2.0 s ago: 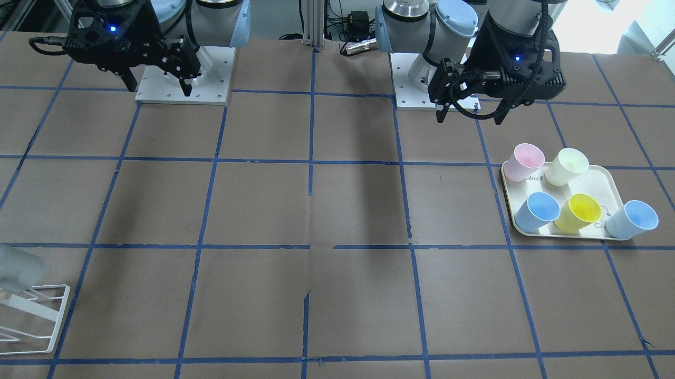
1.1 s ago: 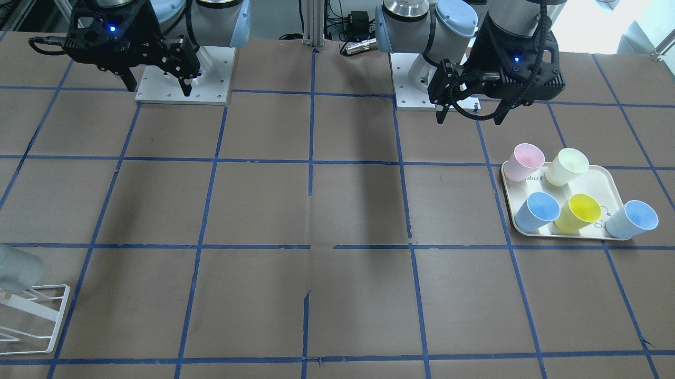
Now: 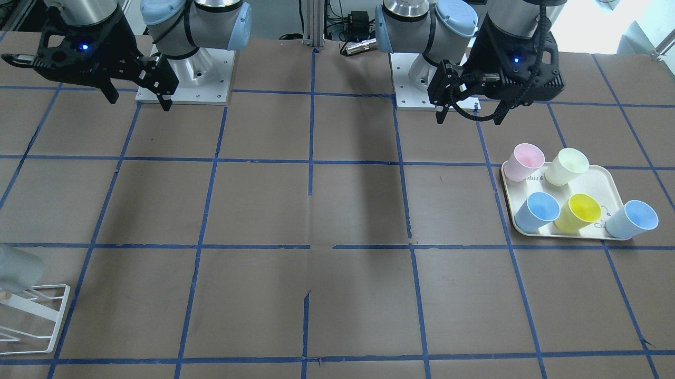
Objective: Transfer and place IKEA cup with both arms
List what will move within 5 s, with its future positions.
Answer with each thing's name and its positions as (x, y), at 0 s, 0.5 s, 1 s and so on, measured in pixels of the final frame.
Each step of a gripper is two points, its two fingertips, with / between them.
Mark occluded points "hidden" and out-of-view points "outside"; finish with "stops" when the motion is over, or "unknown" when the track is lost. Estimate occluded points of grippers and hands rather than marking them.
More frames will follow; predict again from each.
pale grey plastic cup: (15, 268) (15, 268) (15, 268) (15, 268) (15, 268) (15, 268) (15, 268) (15, 268) (14, 269) (13, 270) (11, 250)
robot's right gripper: (167, 107)/(119, 100) (117, 136)/(67, 131) (71, 175)/(20, 173) (35, 196)/outside (26, 221)/outside (24, 238)/outside (27, 249)/outside (29, 253)/outside (29, 255)/outside (24, 256)/outside (5, 250)/outside

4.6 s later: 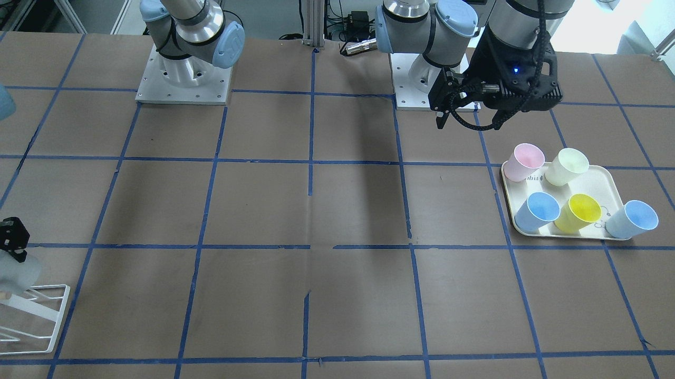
pale grey plastic cup: (13, 271) (10, 245) (8, 218) (48, 193) (151, 169) (229, 143) (272, 117) (316, 91) (338, 82) (341, 86) (347, 85)
robot's left gripper: (492, 127)/(441, 126) (492, 127)/(441, 126) (492, 126)/(440, 125) (483, 123)/(433, 119) (470, 104)/(434, 84) (455, 113)/(443, 81) (407, 134)/(408, 103) (376, 131)/(377, 100) (372, 128)/(372, 96) (364, 119)/(363, 86) (359, 112)/(357, 78)
robot's right gripper: (21, 255)/outside (2, 245)/outside outside (47, 174)/(2, 177) (175, 158)/(137, 159) (269, 110)/(238, 119) (319, 72)/(297, 88) (328, 65)/(320, 83) (329, 72)/(324, 87) (335, 74)/(329, 88) (340, 73)/(333, 87)

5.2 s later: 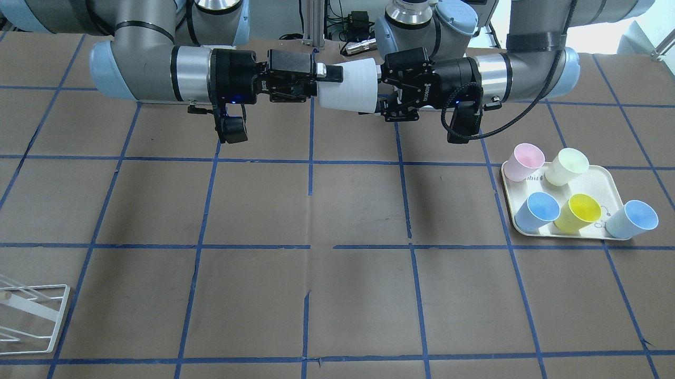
pale grey plastic cup: (348, 85) (347, 87) (347, 88) (345, 84) (343, 78) (362, 86) (407, 106) (463, 127) (571, 122) (615, 133) (626, 152)
robot's left gripper: (357, 109)/(355, 78) (353, 103)/(351, 84) (351, 96)/(351, 91) (352, 95)/(351, 91) (352, 92)/(352, 91) (369, 96)/(368, 95) (416, 116)/(415, 115) (503, 129)/(501, 128) (598, 117)/(597, 117) (644, 131)/(643, 131) (646, 153)/(645, 152)
robot's right gripper: (340, 75)/(333, 88) (339, 78)/(333, 90) (338, 79)/(333, 90) (334, 78)/(327, 91) (319, 86)/(315, 96) (261, 115)/(261, 122) (232, 103)/(211, 104) (188, 89)/(155, 79) (176, 90)/(135, 77) (189, 94)/(145, 83) (191, 97)/(147, 86)

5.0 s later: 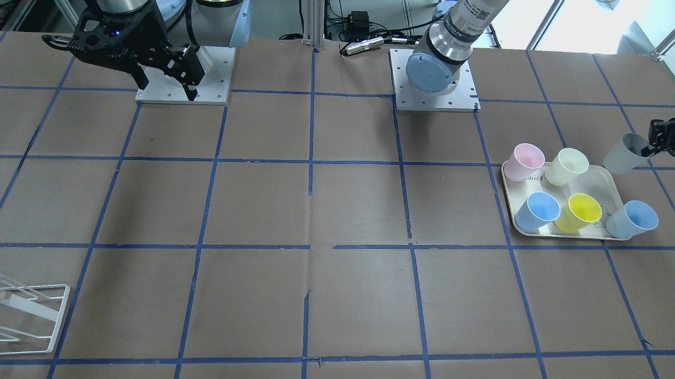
pale grey plastic cup: (626, 154) (622, 159) (617, 165) (613, 170) stops
robot's left gripper: (646, 154)/(644, 153) (637, 165)/(636, 165) (633, 169)/(632, 169) (631, 172)/(630, 171) (630, 172)/(628, 172) (633, 173)/(625, 170) (663, 168)/(638, 158) (674, 180)/(636, 167) (585, 169)/(536, 160) (488, 141)/(439, 143) (479, 127)/(432, 136)

